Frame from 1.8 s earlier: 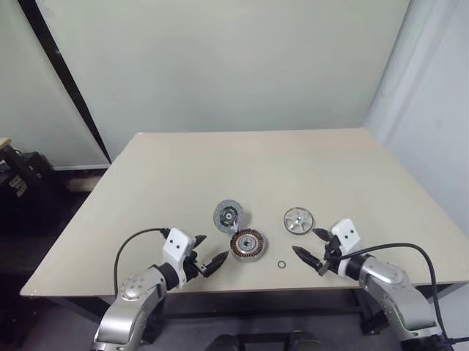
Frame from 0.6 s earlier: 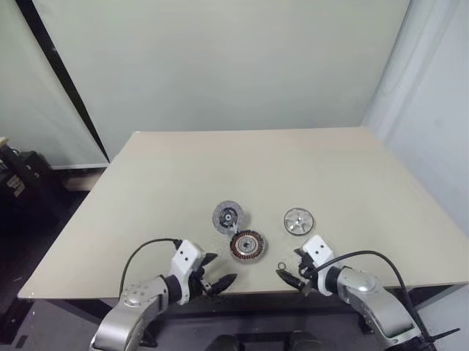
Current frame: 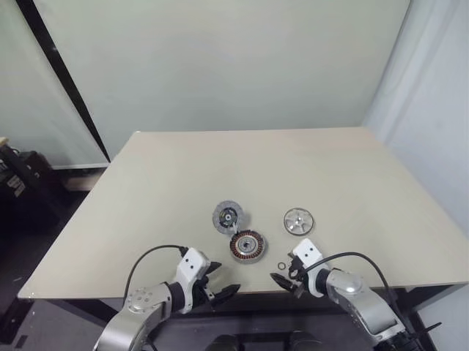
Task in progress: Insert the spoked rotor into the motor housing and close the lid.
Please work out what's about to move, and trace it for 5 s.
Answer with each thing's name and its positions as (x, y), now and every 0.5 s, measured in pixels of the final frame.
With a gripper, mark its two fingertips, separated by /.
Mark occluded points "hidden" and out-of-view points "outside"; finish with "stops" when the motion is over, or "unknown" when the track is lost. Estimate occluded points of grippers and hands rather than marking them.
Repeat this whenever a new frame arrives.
small dark ring washer: (281, 266) (281, 266) (269, 243) (258, 243) (246, 243) (243, 244) stops
left gripper: (222, 264)/(241, 284) (222, 259)/(241, 280) (217, 255)/(236, 274) (215, 255)/(234, 274) (212, 255)/(232, 274) (209, 254)/(229, 272) (205, 253)/(226, 270) (200, 252)/(222, 268) stops
right gripper: (270, 273)/(288, 254) (277, 268)/(282, 261) (265, 244)/(270, 238) (255, 245)/(259, 239) (244, 246)/(248, 240) (240, 246)/(245, 240) stops

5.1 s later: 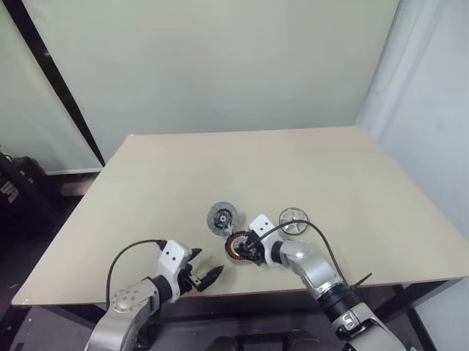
silver spoked rotor: (293, 222) (293, 222) (293, 222) (293, 221) (291, 220) (290, 218) (289, 217) (277, 219) (251, 228) (240, 237) (238, 242)
left gripper: (202, 249)/(224, 265) (203, 250)/(225, 266) (204, 249)/(226, 265) (208, 245)/(229, 263) (211, 243)/(232, 262) (211, 243)/(232, 262) (212, 243)/(232, 262) (210, 245)/(231, 264) (206, 251)/(227, 268) stops
right gripper: (234, 250)/(247, 235) (236, 247)/(248, 234) (242, 235)/(256, 223) (265, 215)/(283, 208) (293, 214)/(297, 222) (294, 216)/(297, 222) (294, 218)/(297, 222) (283, 221)/(285, 224) (258, 230)/(261, 234) (247, 236)/(249, 240) (244, 240)/(247, 244)

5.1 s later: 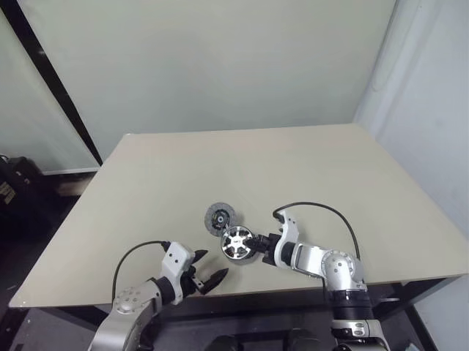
round grey motor lid: (220, 219) (220, 219) (213, 230) stops
right gripper: (244, 241)/(246, 245) (243, 242)/(245, 246) (244, 238)/(249, 245) (239, 243)/(243, 249) (240, 246)/(243, 249) (242, 244)/(245, 247) (244, 242)/(247, 245) (244, 238)/(248, 240) (247, 233)/(251, 232) (247, 237)/(254, 233) (251, 251)/(261, 241)

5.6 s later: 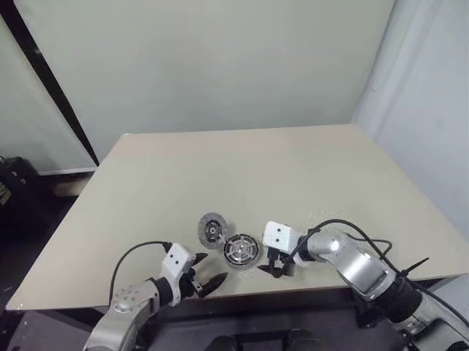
round grey motor lid: (213, 230) (213, 230) (213, 230) (213, 230) (221, 221) (244, 210) stops
left gripper: (208, 254)/(228, 273) (207, 261)/(226, 281) (208, 264)/(226, 284) (208, 264)/(226, 284) (208, 263)/(226, 284) (203, 251)/(224, 268) (193, 245)/(215, 260) (193, 246)/(215, 262) (195, 248)/(216, 265) (198, 250)/(219, 268) (200, 251)/(219, 268)
right gripper: (257, 267)/(270, 250) (256, 275)/(263, 248) (253, 275)/(258, 243) (247, 268)/(253, 241) (240, 265)/(245, 235) (228, 254)/(250, 233) (227, 253)/(250, 233) (231, 262)/(252, 235) (241, 268)/(253, 237) (246, 269)/(251, 235) (244, 272)/(249, 234)

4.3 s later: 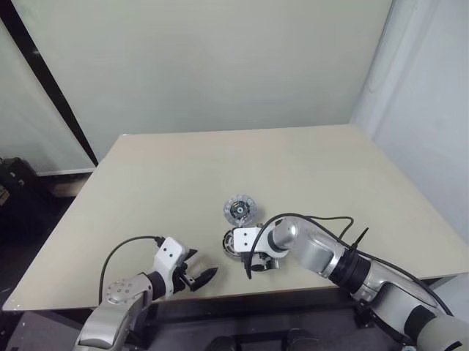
silver spoked rotor: (240, 242) (240, 242) (240, 242) (240, 241) (241, 239) (246, 242) (251, 249) (248, 252) (245, 252) stops
motor housing with copper coils: (240, 244) (240, 244) (240, 244) (240, 244) (241, 241) (246, 244) (251, 251) (248, 255) (245, 254) stops
round grey motor lid: (240, 210) (240, 210) (240, 210) (242, 209) (256, 211) (271, 216) (280, 226) (275, 228) (273, 229) (270, 229) hidden
right gripper: (246, 267)/(252, 235) (245, 272)/(250, 233) (242, 272)/(247, 235) (238, 262)/(244, 231) (232, 253)/(250, 229) (235, 253)/(258, 232) (238, 259)/(264, 241) (234, 261)/(261, 244) (231, 261)/(259, 243) (210, 261)/(250, 238) (200, 224)/(234, 207)

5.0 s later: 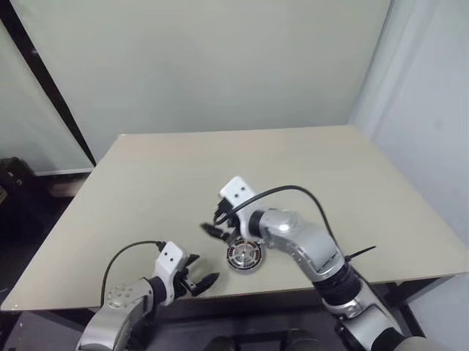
round grey motor lid: hidden (269, 230) (264, 229) (247, 248) (243, 253) stops
left gripper: (200, 256)/(220, 273) (207, 258)/(226, 276) (213, 263)/(221, 271) (215, 265)/(218, 268) (215, 265)/(216, 267) (214, 265)/(215, 267) (213, 269)/(214, 271) (214, 265)/(215, 268) (216, 262)/(218, 264) (217, 260)/(218, 263) (213, 249)/(214, 252)
right gripper: (200, 224)/(234, 207) (272, 212)/(281, 203) (276, 230)/(280, 225) (246, 248)/(249, 246) (241, 240)/(245, 238) (241, 262)/(248, 235) (238, 263)/(242, 237) (237, 260)/(241, 238) (235, 258)/(240, 237) stops

